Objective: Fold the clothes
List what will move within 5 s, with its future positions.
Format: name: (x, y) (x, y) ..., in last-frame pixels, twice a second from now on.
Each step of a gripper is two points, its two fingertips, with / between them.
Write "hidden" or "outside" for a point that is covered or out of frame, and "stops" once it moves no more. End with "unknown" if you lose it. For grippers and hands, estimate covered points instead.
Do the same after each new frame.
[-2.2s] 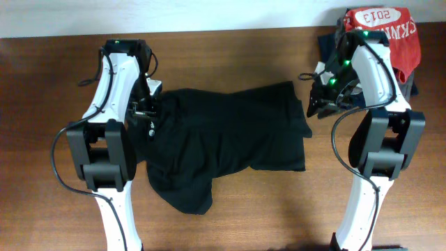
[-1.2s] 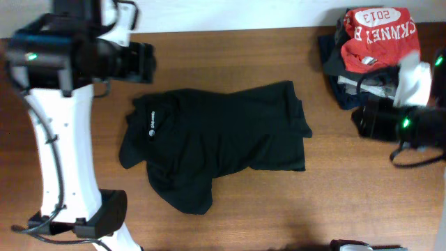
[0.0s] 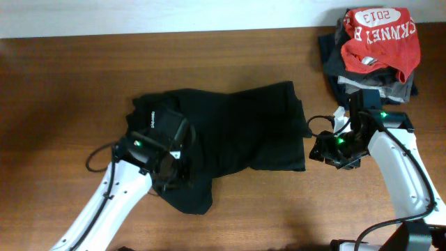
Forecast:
black t-shirt: (213, 137) (213, 137) (213, 137) (213, 135) (215, 133) (215, 132) (215, 131) (217, 132) (221, 133) (225, 131) (227, 130)
robot's left gripper: (167, 178)/(189, 177) (187, 202)/(206, 206) (194, 205)/(210, 211) (186, 192)/(186, 192) (174, 173)/(174, 173) (172, 171)/(172, 171) (168, 168)/(168, 168) (165, 167)/(165, 167) (153, 165)/(153, 165) (156, 137)/(156, 137) (167, 112)/(167, 112)
robot's right gripper: (311, 156)/(325, 161) (310, 155)/(325, 160) (310, 156)/(325, 160) (310, 156)/(325, 161) (292, 165)/(306, 167) (293, 165)/(308, 166) (294, 172)/(306, 173) (293, 161)/(300, 162) (307, 175)/(307, 175) (320, 155)/(320, 155) (318, 138)/(318, 138)

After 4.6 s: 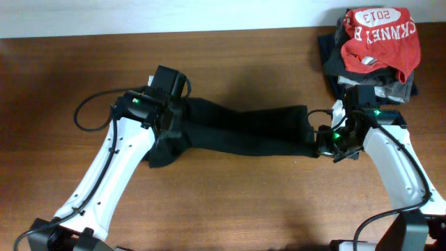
black t-shirt: (226, 130) (227, 130) (227, 130) (227, 129) (224, 130) (220, 130) (219, 130) stops
robot's left gripper: (158, 127)/(158, 127) (170, 113)/(170, 113) (169, 109)/(169, 109) (152, 112)/(184, 116) (146, 75)/(183, 79) (134, 66)/(172, 69) (102, 69)/(140, 67) (103, 69)/(142, 68) (113, 73)/(150, 72) (145, 113)/(175, 115) (165, 115)/(185, 119)
robot's right gripper: (319, 150)/(320, 150) (317, 136)/(317, 136) (312, 126)/(313, 126) (304, 127)/(321, 131) (298, 134)/(314, 138) (309, 139)/(309, 139) (328, 124)/(328, 125) (260, 123)/(261, 122) (234, 138)/(248, 132) (258, 109)/(277, 105) (261, 108)/(280, 103)

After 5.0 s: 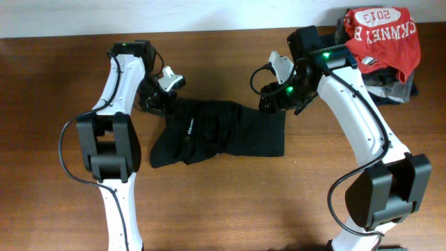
black t-shirt: (217, 131) (217, 131) (213, 127) (206, 122) (206, 117) (217, 119) (231, 123) (237, 120) (231, 118) stops
robot's left gripper: (165, 115)/(185, 119) (187, 121)/(189, 121) (187, 116)/(187, 116) (176, 103)/(176, 103) (182, 97)/(182, 97) (229, 108)/(229, 108) (246, 106)/(246, 106) (257, 97)/(277, 105) (255, 60)/(283, 71) (163, 26)/(195, 25) (129, 36)/(164, 33)
robot's right gripper: (261, 108)/(280, 103) (262, 107)/(281, 102) (269, 123)/(274, 122) (264, 128)/(265, 128) (259, 133)/(259, 133) (259, 133)/(259, 133) (278, 109)/(278, 109) (343, 75)/(343, 75) (346, 77)/(346, 77) (261, 99)/(271, 99) (199, 114)/(219, 115)

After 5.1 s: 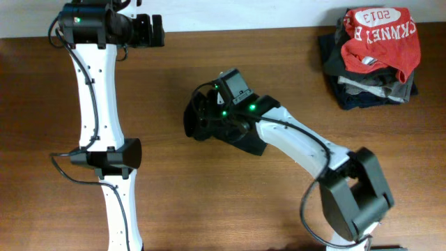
black t-shirt: (231, 118) (231, 118) (232, 118) (232, 118) (233, 119) (233, 120) (238, 117) (247, 114) (254, 114) (260, 116) (266, 117)
robot's right gripper: (198, 115)/(218, 116) (204, 119)/(220, 120) (209, 126)/(224, 127) (226, 108)/(238, 108) (199, 122)/(213, 123) (221, 130)/(221, 130) (245, 122)/(245, 122) (276, 110)/(276, 110) (313, 121)/(313, 121) (317, 128)/(322, 130) (295, 101)/(316, 102)

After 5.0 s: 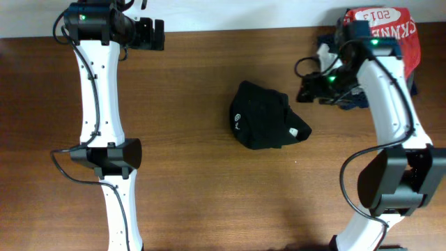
black t-shirt: (266, 117) (271, 120) (279, 125) (281, 128) (282, 126) (282, 125) (283, 123) (289, 118) (282, 113) (271, 110) (264, 106)
robot's left gripper: (129, 37)/(164, 38) (129, 37)/(164, 39) (129, 38)/(164, 39) (129, 38)/(164, 40) (133, 44)/(167, 46) (134, 45)/(168, 47) (134, 45)/(168, 47) (139, 52)/(172, 57) (151, 50)/(182, 59) stops
robot's right gripper: (295, 101)/(316, 102) (281, 123)/(281, 123) (308, 141)/(309, 141) (307, 130)/(318, 131) (299, 101)/(314, 102) (290, 101)/(296, 102) (301, 88)/(301, 88) (306, 89)/(321, 93) (307, 108)/(323, 116) (294, 118)/(312, 132) (268, 117)/(268, 118)

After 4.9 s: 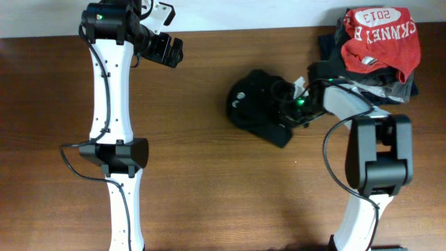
black t-shirt: (262, 107) (272, 103) (283, 91) (297, 67) (311, 43) (344, 6) (376, 5) (371, 17) (372, 28) (373, 38) (374, 40)
robot's left gripper: (151, 47)/(182, 57) (151, 47)/(182, 57) (151, 47)/(182, 57) (151, 47)/(182, 56) (151, 47)/(182, 56) (151, 44)/(183, 53) (152, 35)/(183, 46) (153, 33)/(184, 44) (159, 30)/(190, 42) stops
robot's right gripper: (271, 118)/(275, 120) (272, 114)/(272, 114) (293, 104)/(293, 104) (296, 90)/(296, 90) (306, 55)/(306, 55) outside outside (381, 28)/(383, 31) (392, 38)/(404, 54) (356, 8)/(383, 12) (241, 44)/(264, 35)

